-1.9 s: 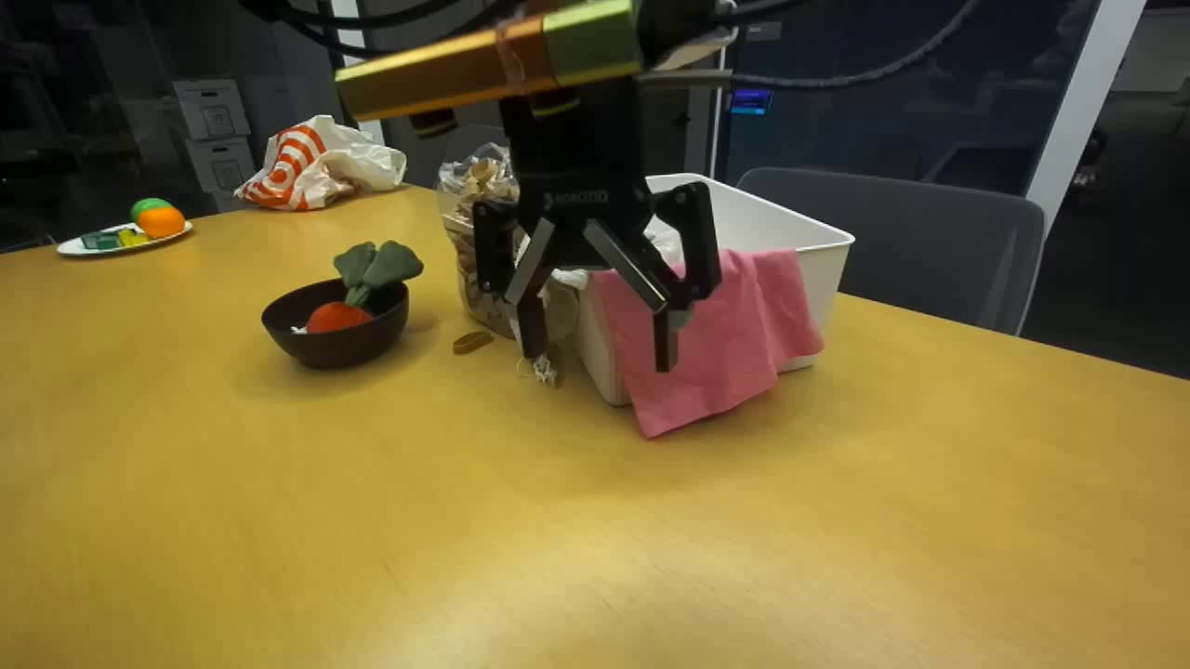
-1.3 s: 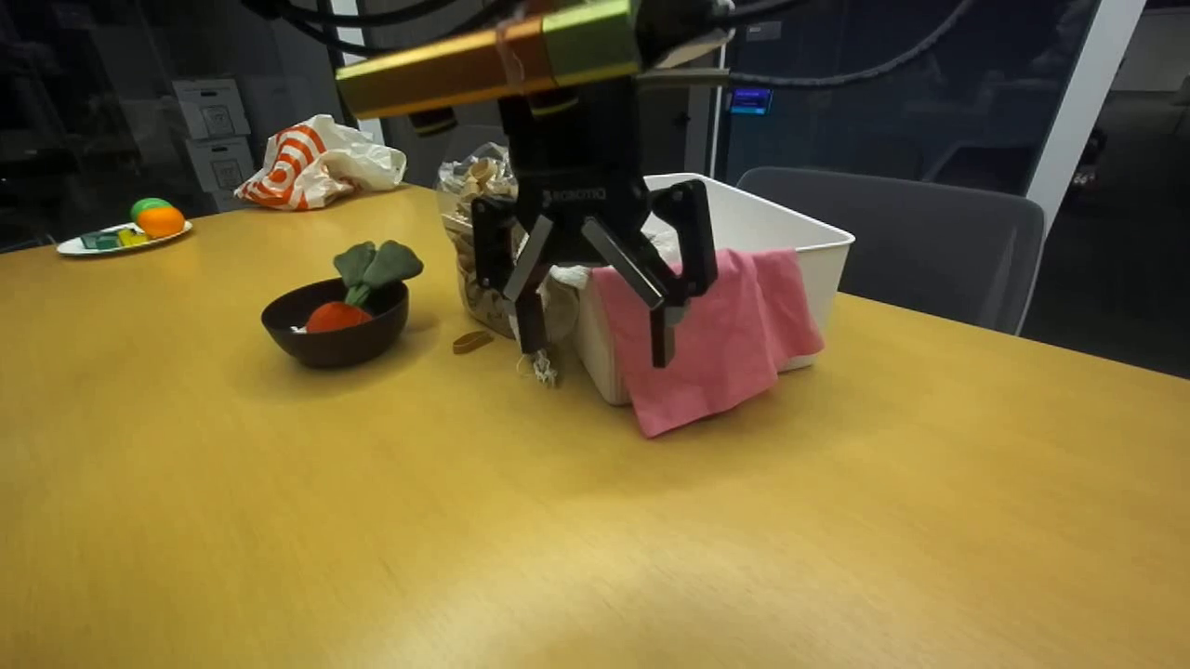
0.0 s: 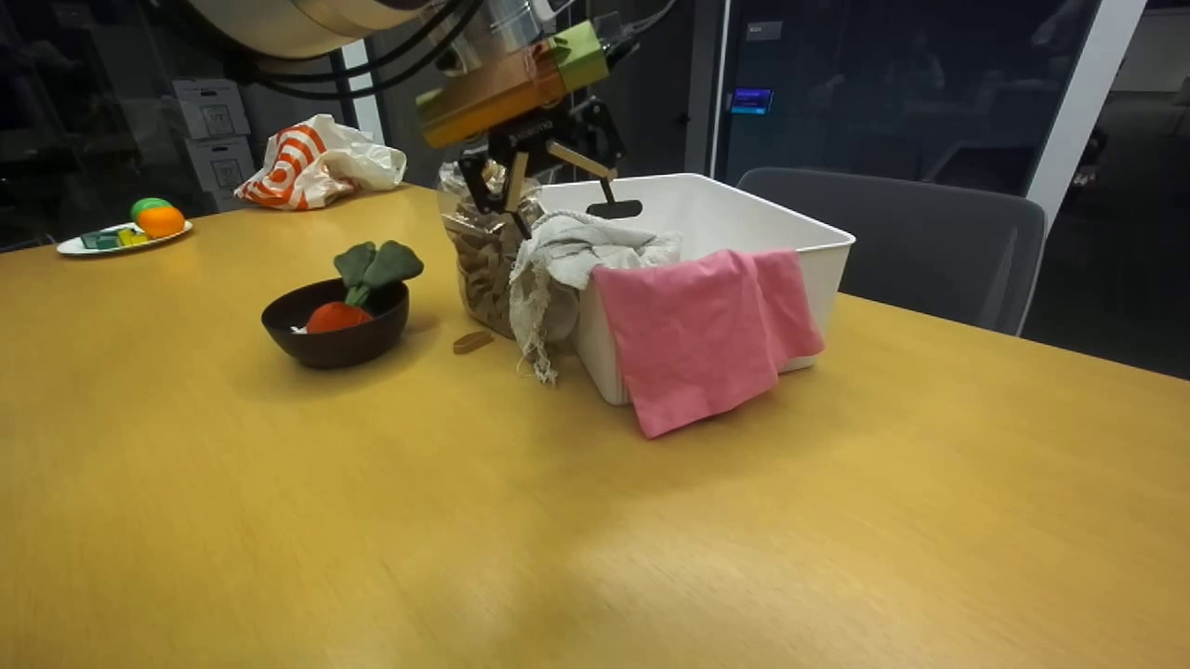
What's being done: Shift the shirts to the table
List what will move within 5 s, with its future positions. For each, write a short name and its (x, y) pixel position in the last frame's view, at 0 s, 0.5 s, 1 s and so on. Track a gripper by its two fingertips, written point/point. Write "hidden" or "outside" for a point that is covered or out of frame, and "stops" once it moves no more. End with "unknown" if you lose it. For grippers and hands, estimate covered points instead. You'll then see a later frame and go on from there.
white cloth: (584, 279) (584, 279) (584, 279) (586, 257) (589, 235) (567, 184) (498, 231) (441, 401) (425, 460) (420, 481) (420, 481)
gripper: (607, 204)/(532, 235) (592, 213)/(522, 241) (576, 227)/(547, 239) (568, 228)/(562, 231) (580, 179)/(573, 182) (551, 91)/(542, 93) (451, 107)/(440, 108) (404, 292)/(392, 292) (454, 341)/(411, 340) (587, 301)/(489, 302) (641, 349)/(547, 345)

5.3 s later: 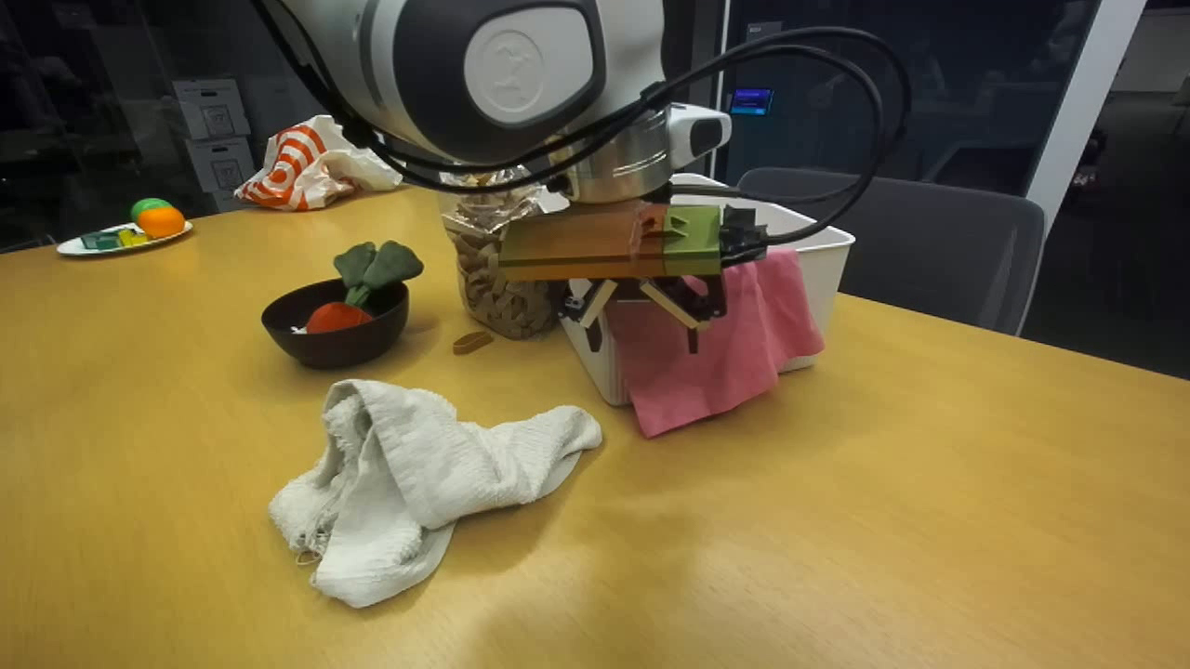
pink shirt: (705, 331) (716, 330) (728, 321) (728, 263) (720, 175) (716, 120) (716, 102) (604, 194) (493, 379) (547, 442) (565, 466)
gripper: (690, 348)/(600, 349) (698, 369)/(652, 370) (689, 363)/(684, 364) (735, 285)/(728, 286) (746, 122)/(739, 125) outside outside outside (518, 278)/(511, 279) (481, 422)/(475, 421) (490, 471)/(482, 469)

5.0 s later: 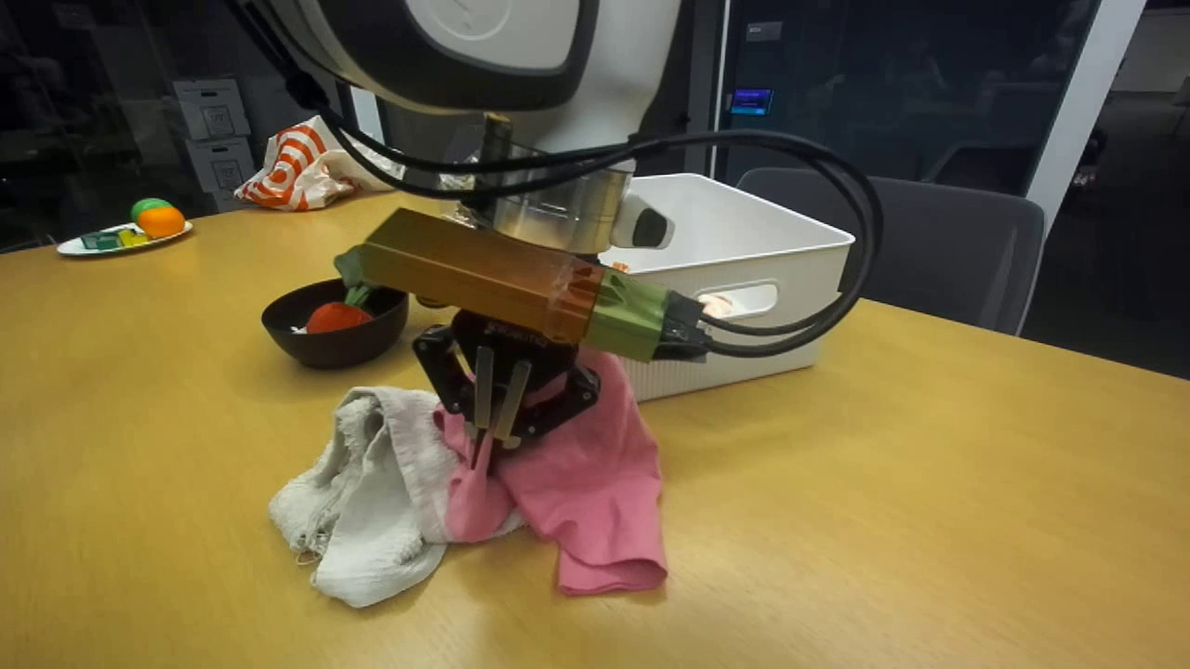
pink shirt: (565, 466) (567, 453) (567, 450) (567, 450) (567, 454) (567, 465) (571, 467) (601, 478) (673, 505) (746, 533) (762, 542)
gripper: (490, 471)/(482, 469) (639, 406)/(563, 400) (672, 240)/(542, 248) (614, 272)/(501, 273) (617, 350)/(511, 350) (616, 402)/(539, 401) (609, 398)/(592, 399) (658, 399)/(651, 399) (814, 395)/(804, 397) (814, 424)/(803, 428) (713, 404)/(704, 406)

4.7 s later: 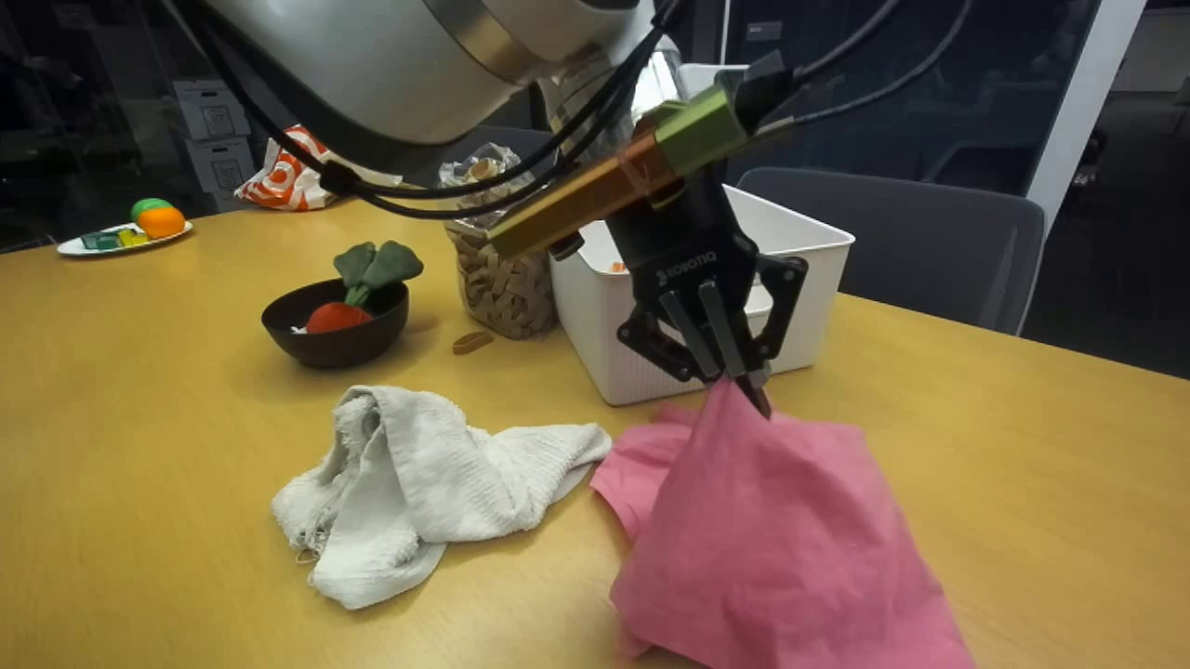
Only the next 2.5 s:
pink shirt: (770, 543) (758, 542) (745, 541) stops
gripper: (766, 420)/(757, 422) (687, 410)/(679, 411) (660, 433)/(652, 433) (703, 393)/(641, 384) (666, 313)/(557, 281) (514, 174)/(369, 108)

